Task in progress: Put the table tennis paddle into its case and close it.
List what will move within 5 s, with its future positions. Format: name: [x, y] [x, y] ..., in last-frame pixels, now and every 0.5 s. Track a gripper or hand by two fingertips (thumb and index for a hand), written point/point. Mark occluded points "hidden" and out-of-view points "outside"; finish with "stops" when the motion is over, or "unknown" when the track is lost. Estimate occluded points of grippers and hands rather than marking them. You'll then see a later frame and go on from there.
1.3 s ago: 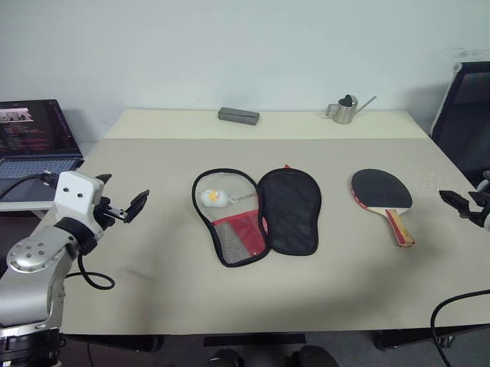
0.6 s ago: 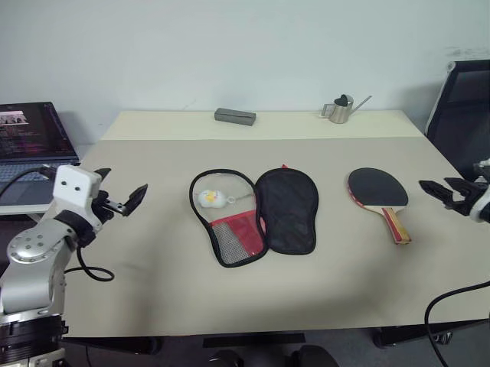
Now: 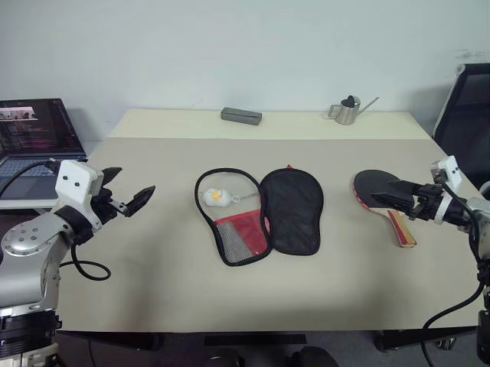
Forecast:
left gripper: [155, 186]/[122, 168] [176, 194]/[151, 171] [196, 202]/[179, 174] [213, 208]/[201, 177] [212, 209]/[201, 177] [211, 209]/[201, 178] [214, 216]/[204, 184] [216, 219]/[207, 187] [218, 217]/[210, 185] [221, 216]/[212, 183] [229, 217]/[221, 183]
right gripper: [371, 195]/[387, 182] [349, 199]/[367, 189] [327, 203]/[346, 195] [307, 209]/[325, 202] [309, 208]/[320, 203] [311, 207]/[315, 204] [316, 203]/[320, 201] [321, 198]/[324, 196] [322, 196]/[327, 191] [335, 183]/[353, 169] [359, 195]/[381, 176]

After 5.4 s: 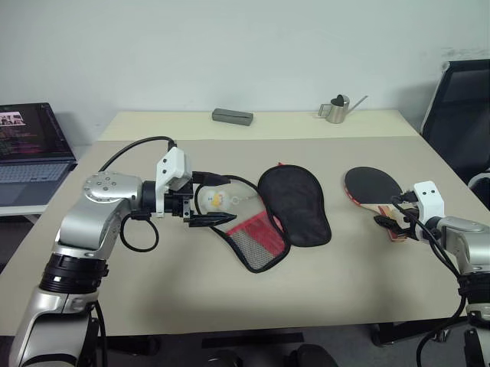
table tennis paddle: [378, 196] [376, 196] [370, 190] [354, 184] [306, 190] [292, 194] [292, 194] [291, 196] [292, 196] [293, 196] [296, 196]
left gripper: [237, 216]/[231, 181] [236, 216]/[231, 182] [227, 212]/[220, 180] [213, 206]/[202, 175] [199, 199]/[187, 168] [199, 199]/[187, 169] [200, 199]/[188, 168] [199, 203]/[187, 173] [194, 217]/[181, 191] [197, 229]/[182, 207] [221, 222]/[206, 201]
right gripper: [374, 218]/[392, 198] [374, 218]/[387, 202] [373, 213]/[384, 201] [362, 208]/[372, 199] [315, 215]/[326, 206] [296, 218]/[307, 209] [292, 217]/[305, 206] [286, 208]/[304, 194] [293, 194]/[314, 175] [308, 195]/[328, 174] [312, 206]/[330, 181]

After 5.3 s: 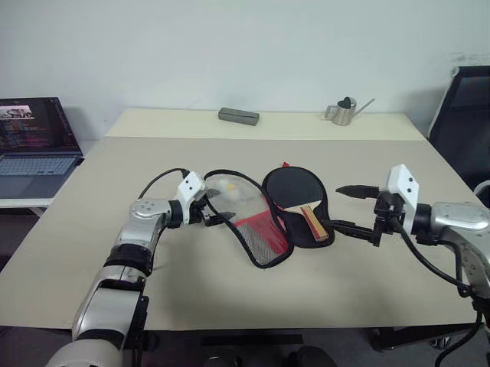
table tennis paddle: [298, 196] [302, 197] [302, 197] [299, 197] [298, 196] [298, 196] [297, 196] [295, 196] [296, 197] [296, 200] [301, 218]
red and black paddle case: [271, 213] [279, 210] [299, 206] [300, 204] [299, 204] [299, 204] [298, 204] [297, 204] [298, 205] [299, 207] [302, 227]
left gripper: [236, 214]/[221, 192] [256, 216]/[243, 191] [299, 211]/[289, 183] [288, 199]/[280, 170] [252, 212]/[247, 182] [244, 213]/[238, 182] [248, 214]/[242, 183] [252, 216]/[247, 183] [251, 220]/[246, 187] [243, 241]/[242, 207] [246, 266]/[247, 228]
right gripper: [322, 222]/[335, 190] [358, 228]/[370, 196] [369, 221]/[382, 192] [340, 212]/[356, 191] [308, 209]/[326, 198] [306, 208]/[326, 201] [309, 212]/[324, 207] [309, 211]/[317, 209] [311, 211]/[317, 210] [311, 215]/[317, 215] [313, 237]/[319, 236]

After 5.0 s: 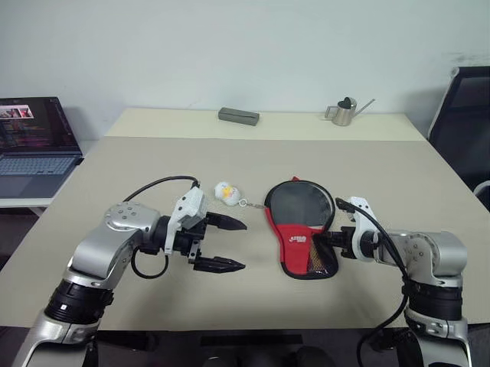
table tennis paddle: [301, 218] [309, 234] [310, 244] [312, 252] [311, 252] stops
red and black paddle case: [302, 227] [311, 245] [313, 256] [314, 265] [312, 265] stops
white duck zipper charm: [227, 193] [241, 198] [246, 201] [250, 205] stops
left gripper: [246, 266]/[247, 228] [239, 295]/[247, 252] [239, 302]/[248, 258] [239, 308]/[249, 263] [236, 313]/[247, 267] [240, 277]/[241, 238] [230, 226]/[218, 197] [225, 213]/[208, 190] [242, 209]/[225, 189] [257, 207]/[240, 190] [263, 211]/[247, 194]
right gripper: [313, 237]/[319, 236] [323, 255]/[329, 255] [325, 265]/[331, 266] [326, 275]/[332, 275] [328, 274]/[342, 269] [320, 238]/[340, 220] [297, 242]/[312, 215] [290, 244]/[303, 217] [291, 247]/[307, 223] [288, 253]/[305, 230] [286, 250]/[304, 228]

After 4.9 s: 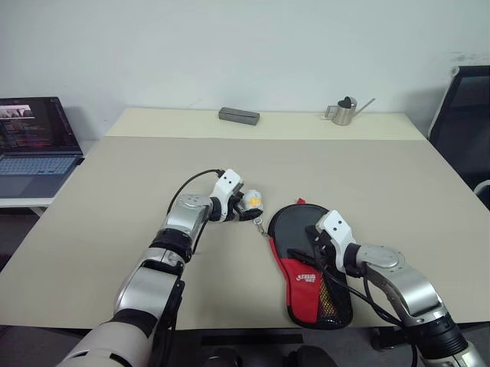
white duck zipper charm: [252, 203] [251, 202] [254, 201] [263, 197] [268, 188] [270, 186] [277, 187] [282, 185] hidden hidden hidden
left gripper: [263, 211]/[247, 193] [260, 209]/[248, 195] [260, 208]/[250, 195] [268, 205]/[258, 191] [272, 196]/[264, 182] [275, 193]/[267, 180] [280, 193]/[274, 181] [284, 191]/[278, 180] [292, 194]/[287, 183] [300, 188]/[295, 178] [308, 200]/[304, 189]
right gripper: [287, 251]/[305, 228] [283, 249]/[302, 227] [281, 244]/[300, 224] [280, 240]/[300, 221] [280, 239]/[301, 222] [280, 240]/[302, 222] [283, 247]/[306, 229] [287, 256]/[311, 236] [290, 261]/[315, 244] [293, 267]/[318, 251] [293, 268]/[318, 253]
human hand on the left: outside outside outside outside outside outside outside outside outside [3, 191]/[12, 202] [4, 225]/[29, 231]

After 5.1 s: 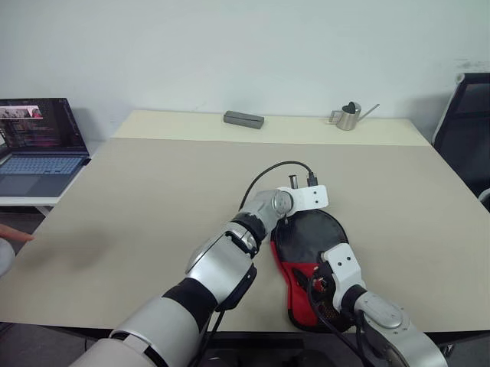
white duck zipper charm: hidden hidden [288, 190] [290, 190] [293, 190] [295, 190] [297, 191] stops
left gripper: [310, 203]/[306, 193] [311, 204]/[298, 176] [304, 202]/[288, 171] [284, 215]/[270, 184] [264, 228]/[252, 198] [288, 246]/[278, 213] [316, 258]/[303, 225] [321, 261]/[309, 230] stops
right gripper: [292, 268]/[318, 253] [289, 266]/[314, 251] [292, 260]/[314, 243] [309, 252]/[327, 232] [326, 245]/[340, 221] [352, 219]/[366, 194] [347, 195]/[363, 174] [325, 179]/[343, 162] [301, 187]/[319, 171] [283, 194]/[301, 180] [289, 193]/[302, 181]
human hand on the left: [4, 234]/[34, 238] [0, 251]/[12, 252] outside outside outside outside outside outside outside outside outside

